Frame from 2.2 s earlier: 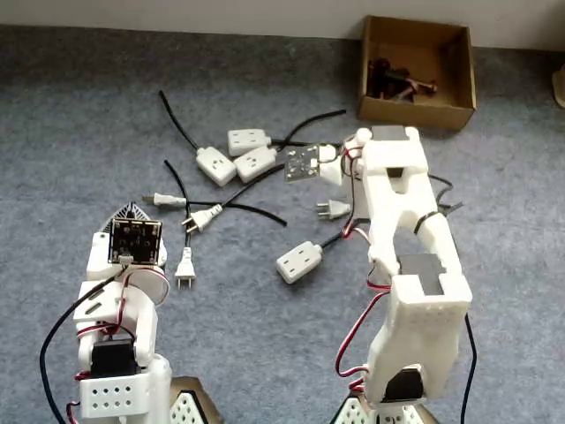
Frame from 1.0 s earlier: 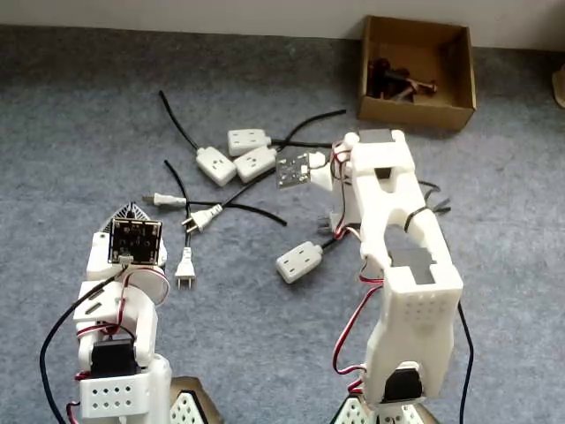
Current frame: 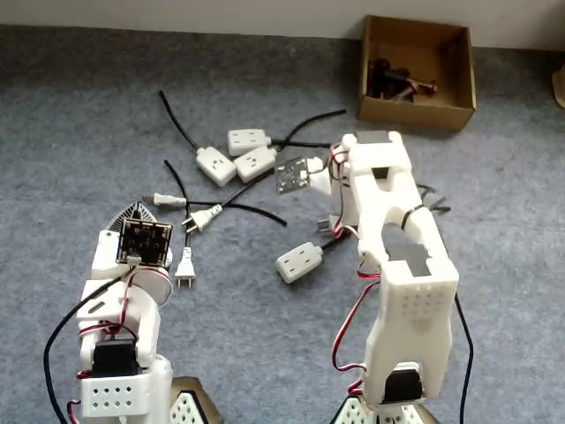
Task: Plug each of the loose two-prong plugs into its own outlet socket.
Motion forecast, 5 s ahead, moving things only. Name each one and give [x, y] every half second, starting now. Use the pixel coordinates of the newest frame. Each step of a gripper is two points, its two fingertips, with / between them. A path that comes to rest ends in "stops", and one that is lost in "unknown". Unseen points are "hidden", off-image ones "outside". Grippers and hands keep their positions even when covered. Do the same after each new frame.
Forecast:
white two-prong plug with black cord: [348, 222] [347, 222] [345, 219] [344, 211] [344, 206] [341, 200] [339, 194] [349, 201] [353, 209] [341, 210] [323, 210]
left gripper: [136, 201]/[139, 201] [136, 201]/[139, 201] [136, 201]/[139, 201] [136, 201]/[139, 201] [136, 201]/[139, 201] [136, 201]/[139, 201] [136, 201]/[139, 201] [144, 204]/[148, 204] [151, 208]/[155, 208] [156, 209]/[160, 209] [163, 208]/[167, 209]
right gripper: [344, 229]/[343, 216] [343, 228]/[342, 216] [341, 224]/[342, 212] [339, 216]/[343, 204] [338, 210]/[343, 198] [335, 202]/[342, 192] [332, 195]/[341, 186] [340, 200]/[350, 192] [344, 208]/[354, 199] [332, 210]/[343, 201] [314, 210]/[325, 201]

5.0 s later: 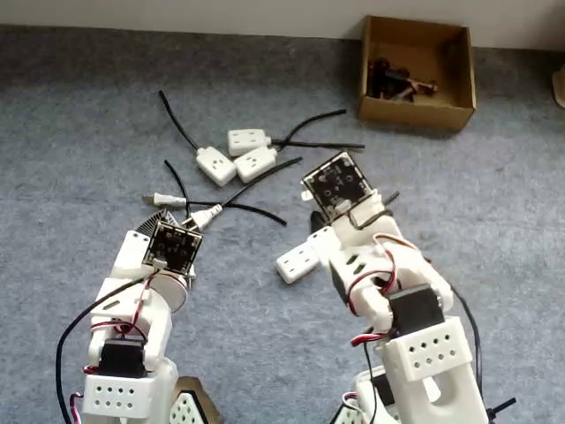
white two-prong plug with black cord: [323, 210] [305, 221] [287, 231] [286, 231] [286, 231] [286, 233] [287, 235] [287, 237] [286, 241] stops
left gripper: [163, 208]/[167, 209] [190, 201]/[194, 202] [216, 194]/[221, 195] [246, 208]/[251, 209] [267, 221]/[271, 223] [260, 213]/[264, 215] [253, 205]/[257, 206] [249, 200]/[253, 202] [248, 202]/[253, 204] [248, 205]/[253, 206] [252, 207]/[255, 208]
right gripper: [314, 210]/[325, 201] [297, 222]/[306, 212] [279, 233]/[288, 223] [278, 232]/[287, 223] [278, 233]/[287, 223] [278, 235]/[287, 225] [278, 237]/[287, 227] [278, 240]/[287, 229] [277, 244]/[286, 233] stops

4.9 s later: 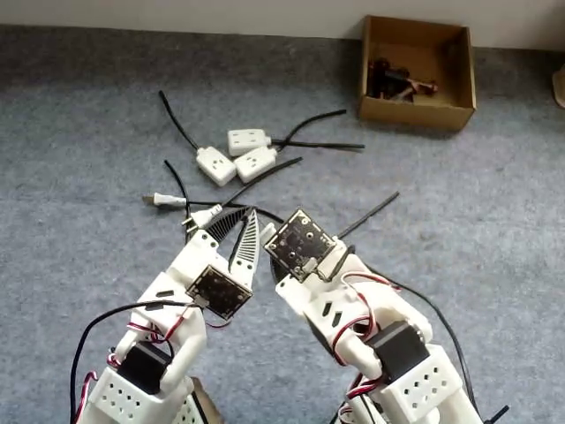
white two-prong plug with black cord: [287, 245] [287, 245] [288, 246] [290, 247] [290, 247] [295, 242] [303, 234] [312, 227] [316, 238] [318, 245] [317, 225]
left gripper: [252, 207]/[255, 208] [252, 207]/[256, 208] [253, 208]/[257, 210] [253, 208]/[257, 210] [252, 208]/[256, 210] [246, 207]/[250, 209] [237, 205]/[242, 207] [229, 203]/[233, 205] [207, 206]/[211, 208] [186, 211]/[191, 211] [183, 211]/[188, 212]
right gripper: [278, 248]/[287, 237] [278, 248]/[287, 237] [279, 250]/[288, 238] [282, 251]/[290, 239] [281, 250]/[290, 239] [286, 246]/[295, 234] [295, 238]/[304, 227] [305, 231]/[313, 220] [309, 243]/[314, 231] [313, 251]/[313, 238] [314, 233]/[312, 219]

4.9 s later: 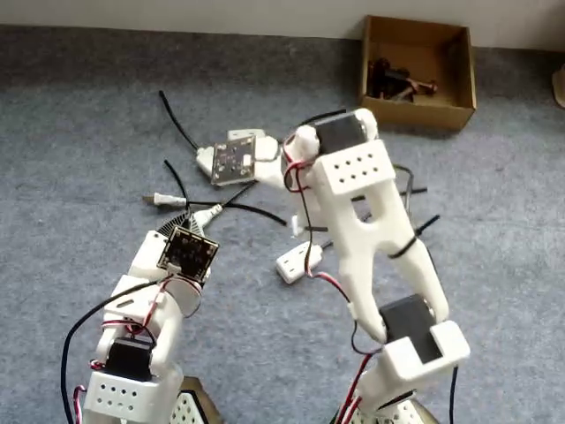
white two-prong plug with black cord: [318, 223] [316, 229] [322, 233] [328, 235] [328, 236] [326, 238] [313, 244] [308, 251] [310, 249] [289, 237] [261, 223]
left gripper: [187, 212]/[192, 213] [170, 207]/[174, 208] [165, 205]/[169, 206] [165, 205]/[169, 206] [165, 204]/[169, 205] [164, 204]/[168, 205] [157, 203]/[160, 204] [155, 203]/[159, 204] [155, 203]/[159, 204] [160, 203]/[163, 204] [165, 203]/[169, 203]
right gripper: [314, 231]/[313, 218] [313, 237]/[310, 224] [320, 241]/[316, 229] [327, 243]/[322, 231] [327, 244]/[322, 232] [324, 246]/[319, 234] [312, 251]/[305, 240] [308, 259]/[301, 248] [309, 257]/[303, 246] [286, 244]/[283, 232] [256, 229]/[258, 217]

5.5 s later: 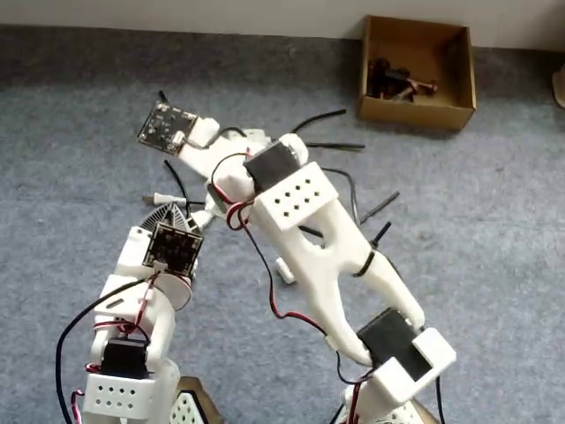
white two-prong plug with black cord: [234, 209] [235, 213] [237, 216] [230, 217] [224, 218] [219, 219] [221, 219] [227, 218] [234, 218] [259, 218] [290, 231]
left gripper: [170, 202]/[175, 203] [169, 196]/[173, 197] [168, 189]/[172, 190] [171, 190]/[175, 191] [174, 190]/[178, 191] [177, 191]/[182, 192] [181, 193]/[185, 194] [175, 193]/[179, 194] [169, 192]/[174, 193] [165, 192]/[170, 193] [162, 191]/[166, 192]
right gripper: [227, 214]/[232, 201] [228, 217]/[234, 204] [229, 220]/[236, 208] [222, 221]/[229, 209] [216, 222]/[223, 209] [211, 223]/[218, 210] [213, 223]/[220, 210] [219, 222]/[226, 209] [226, 221]/[233, 209] [251, 222]/[257, 210] [284, 237]/[286, 224]

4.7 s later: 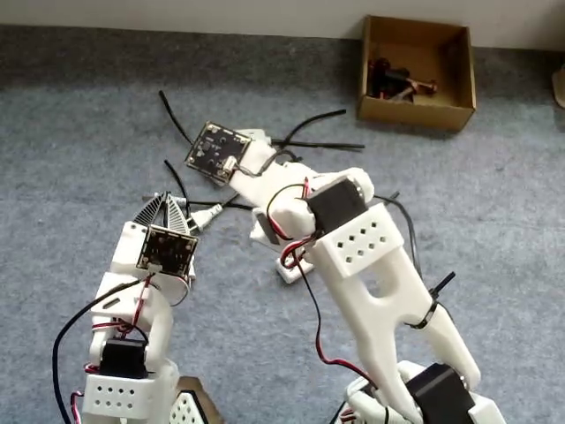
white two-prong plug with black cord: [274, 219] [300, 238] [308, 235] [309, 234] [310, 242] [303, 244] [298, 244] [304, 248] [307, 249] stops
left gripper: [164, 192]/[169, 193] [160, 191]/[164, 192] [133, 192]/[137, 192] [119, 193]/[122, 193] stops
right gripper: [266, 223]/[272, 211] [296, 246]/[295, 232] [304, 243]/[301, 230] [305, 242]/[302, 230] [307, 250]/[303, 238] [300, 252]/[296, 239] [295, 252]/[291, 240] [300, 256]/[297, 244] [304, 257]/[300, 245] [304, 256]/[300, 244] [305, 261]/[301, 248]

